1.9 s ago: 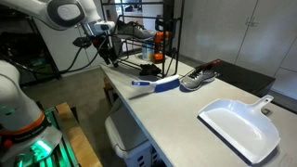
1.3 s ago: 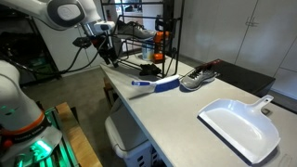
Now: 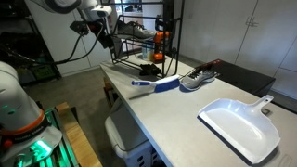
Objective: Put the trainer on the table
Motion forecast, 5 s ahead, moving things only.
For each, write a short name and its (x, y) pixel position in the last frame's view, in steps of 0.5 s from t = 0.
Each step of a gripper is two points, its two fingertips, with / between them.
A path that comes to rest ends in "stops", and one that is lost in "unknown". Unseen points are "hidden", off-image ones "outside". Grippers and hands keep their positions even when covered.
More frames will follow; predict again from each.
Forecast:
grey trainer: (134, 31) (134, 31) (134, 31) (134, 31) (134, 31) (134, 31) (134, 31) (135, 31) (130, 32) (124, 34) (116, 42)
gripper: (114, 54)/(106, 50) (111, 40)/(106, 32) (111, 38)/(107, 30) (118, 26)/(115, 15) (122, 33)/(122, 22) (124, 37)/(125, 25) (125, 34)/(126, 28) (126, 34)/(126, 33) (122, 35)/(123, 34) (115, 35)/(115, 34) (106, 44)/(107, 43)

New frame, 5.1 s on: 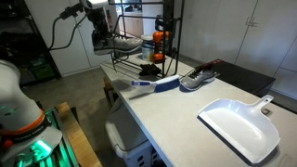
grey trainer: (115, 45) (117, 62) (126, 80) (126, 80) (143, 82) (175, 81) (197, 75) (197, 75) (193, 74) (203, 79) (209, 81)
gripper: (106, 46)/(107, 45) (106, 64)/(107, 63) (115, 82)/(115, 81) (115, 81)/(116, 80) (132, 85)/(132, 85) (178, 84)/(176, 83) (197, 78)/(195, 77) (196, 78)/(194, 77) (194, 75)/(193, 75) (206, 84)/(204, 83) (212, 86)/(210, 85)

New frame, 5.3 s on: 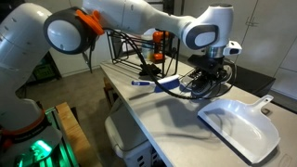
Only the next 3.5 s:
grey trainer: (211, 82) (210, 86) (210, 86) stops
gripper: (213, 88)/(211, 87) (214, 89)/(212, 88) (216, 87)/(208, 83) (213, 73)/(198, 65) (210, 57)/(193, 51) (201, 60)/(184, 56) (183, 65)/(170, 59) (153, 69)/(145, 64)

